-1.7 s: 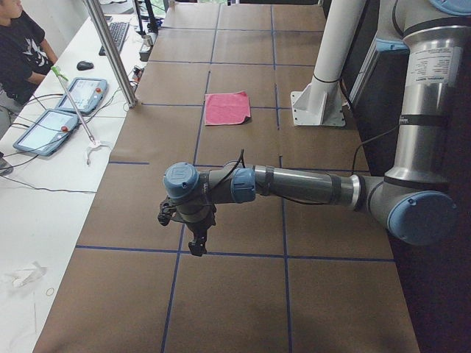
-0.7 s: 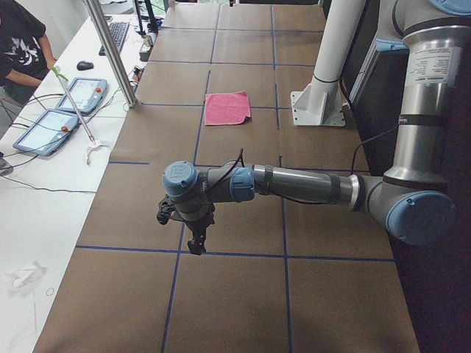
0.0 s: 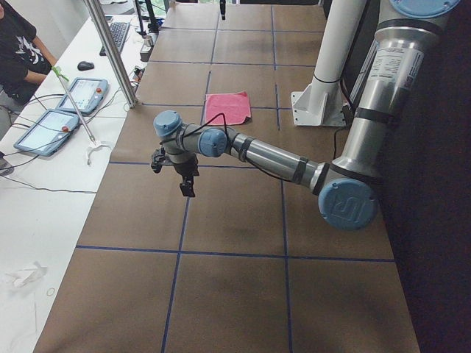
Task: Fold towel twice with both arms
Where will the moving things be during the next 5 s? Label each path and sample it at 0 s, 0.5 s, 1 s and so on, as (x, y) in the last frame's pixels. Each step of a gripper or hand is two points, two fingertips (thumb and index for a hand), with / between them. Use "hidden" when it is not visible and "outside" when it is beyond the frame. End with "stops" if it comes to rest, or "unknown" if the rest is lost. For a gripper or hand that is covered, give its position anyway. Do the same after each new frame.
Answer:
black smartphone: hidden hidden hidden hidden hidden hidden hidden hidden hidden (81, 25) (65, 26)
hand on the right: outside outside outside outside outside outside outside outside outside (74, 27)/(81, 24) (61, 28)/(70, 28)
robot's left gripper: (193, 198)/(197, 178) (210, 154)/(209, 139) (228, 128)/(224, 116) (240, 118)/(232, 107) (248, 114)/(237, 105) (249, 120)/(238, 112) (249, 124)/(239, 115) (249, 123)/(239, 115) (248, 121)/(241, 115) (246, 120)/(243, 118) (245, 119)/(245, 119)
robot's right gripper: (225, 18)/(225, 11) (221, 36)/(223, 28) (225, 56)/(229, 48) (232, 69)/(238, 62) (229, 80)/(238, 72) (235, 87)/(243, 79) (239, 89)/(247, 81) stops

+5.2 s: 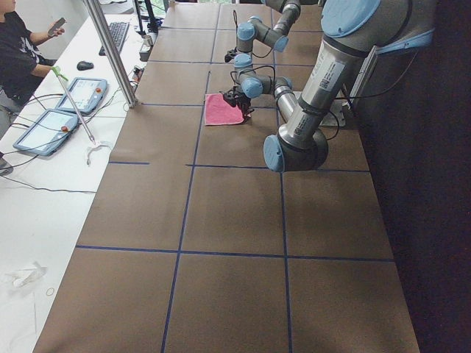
pink and grey towel: (227, 108) (227, 108) (227, 108) (227, 108) (227, 108) (227, 108) (229, 106) (233, 106) (237, 106) (240, 106) (241, 107)
black smartphone: (57, 26) (56, 26) (56, 26) (61, 27) (68, 27) (75, 28) (82, 27) (87, 26) (90, 26) stops
hand on the right: (55, 29)/(64, 30) (56, 26)/(64, 30) (56, 23)/(63, 30) (61, 22)/(67, 30) (69, 23)/(73, 30) (75, 24)/(79, 30) (78, 25)/(81, 30) (83, 26)/(87, 27) outside outside outside
robot's left gripper: (245, 118)/(245, 118) (245, 118)/(245, 118) (245, 118)/(245, 118) (245, 118)/(245, 118) (245, 118)/(245, 118) (245, 117)/(245, 117) (249, 113)/(249, 113) (254, 110)/(254, 110) (259, 111)/(259, 111) (263, 111)/(263, 111) (263, 111)/(263, 111)
robot's right gripper: (240, 90)/(248, 82) (239, 94)/(247, 86) (240, 97)/(248, 89) (242, 96)/(247, 91) (245, 94)/(245, 94) (245, 92)/(245, 92) (247, 87)/(247, 87) (252, 87)/(252, 87) (258, 86)/(258, 86) stops

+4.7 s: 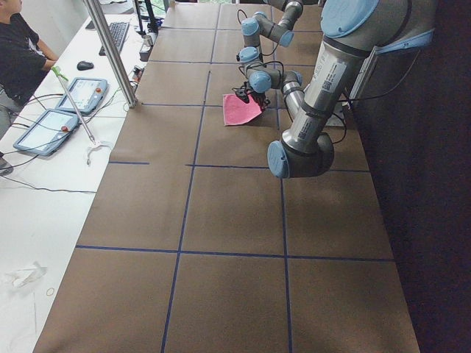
robot's left gripper: (263, 111)/(263, 111) (262, 111)/(262, 111) (258, 111)/(258, 111) (253, 113)/(252, 113) (250, 115)/(250, 115) (248, 115)/(248, 115) (244, 115)/(244, 115) (241, 114)/(241, 114) (239, 115)/(239, 115) (236, 118)/(236, 118) (234, 119)/(234, 119)
robot's right gripper: (260, 86)/(260, 86) (258, 85)/(258, 84) (255, 86)/(255, 86) (251, 88)/(251, 88) (248, 89)/(248, 88) (245, 89)/(245, 89) (240, 86)/(240, 86) (238, 87)/(238, 87) (236, 89)/(236, 89) stops

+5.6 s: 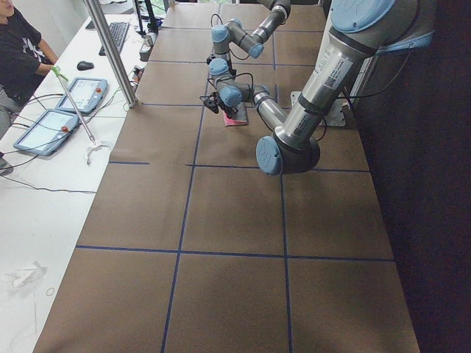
robot's left gripper: (230, 119)/(229, 118) (223, 122)/(215, 114) (218, 121)/(211, 108) (227, 116)/(223, 102) (241, 121)/(237, 108) (242, 123)/(238, 110) (243, 123)/(237, 110) (242, 126)/(236, 114) (242, 127)/(236, 115) (246, 127)/(240, 116) (247, 126)/(243, 117)
robot's right gripper: (228, 91)/(231, 89) (215, 86)/(224, 79) (207, 71)/(216, 64) (208, 57)/(214, 50) (210, 42)/(212, 33) (209, 22)/(210, 14) (214, 8)/(215, 1) outside outside stops

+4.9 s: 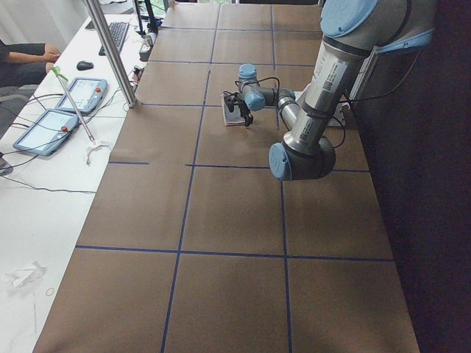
pink and grey towel: (235, 110) (234, 109) (234, 109) (233, 108) (233, 107) (233, 106) (233, 104) (233, 101) stops
robot's left gripper: (247, 126)/(243, 116) (246, 125)/(244, 119) (245, 122)/(245, 121) (245, 120)/(245, 120) (241, 112)/(241, 112) (238, 106)/(238, 105) (237, 100)/(237, 100) (236, 94)/(236, 94) (237, 91)/(238, 91) (237, 93)/(239, 92) (233, 85)/(242, 80)

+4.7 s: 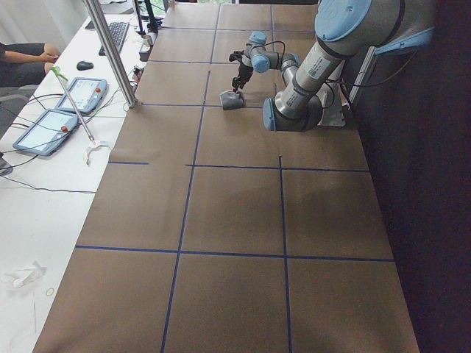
robot's left gripper: (235, 92)/(240, 89) (233, 84)/(243, 77) (227, 91)/(237, 81) (211, 117)/(219, 103) (191, 167)/(201, 150) (177, 220)/(189, 200) (184, 273)/(195, 248) (192, 269)/(199, 242) (196, 248)/(201, 222) (198, 253)/(203, 227) (199, 258)/(204, 231)
robot's right gripper: outside outside outside outside outside outside (229, 1)/outside (228, 3)/outside stops

